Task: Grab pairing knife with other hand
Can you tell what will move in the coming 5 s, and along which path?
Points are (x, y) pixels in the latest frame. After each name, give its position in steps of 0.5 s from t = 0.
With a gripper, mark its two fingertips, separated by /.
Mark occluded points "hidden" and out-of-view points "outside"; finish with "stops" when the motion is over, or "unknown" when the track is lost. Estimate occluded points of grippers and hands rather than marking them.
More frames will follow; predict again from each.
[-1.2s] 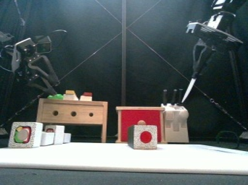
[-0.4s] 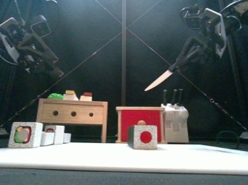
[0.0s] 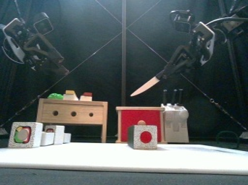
toy paring knife with black handle: (152, 83) (143, 74) (131, 76) (126, 81) (124, 80) (122, 78) (123, 82) (122, 82) (123, 78) stops
left gripper: (63, 59)/(68, 73) (78, 60)/(83, 72) (88, 69)/(90, 78) (88, 65)/(91, 76) (94, 72)/(97, 82) (103, 84)/(104, 93) (105, 79)/(104, 88) (106, 82)/(106, 90) (107, 81)/(107, 88) (108, 81)/(108, 85) (108, 81)/(108, 85)
right gripper: (162, 72)/(165, 77) (153, 65)/(156, 70) (142, 67)/(145, 72) (136, 73)/(138, 78) (133, 74)/(135, 78) (131, 72)/(133, 77) (134, 76)/(136, 81) (134, 77)/(136, 82) (134, 74)/(136, 79) stops

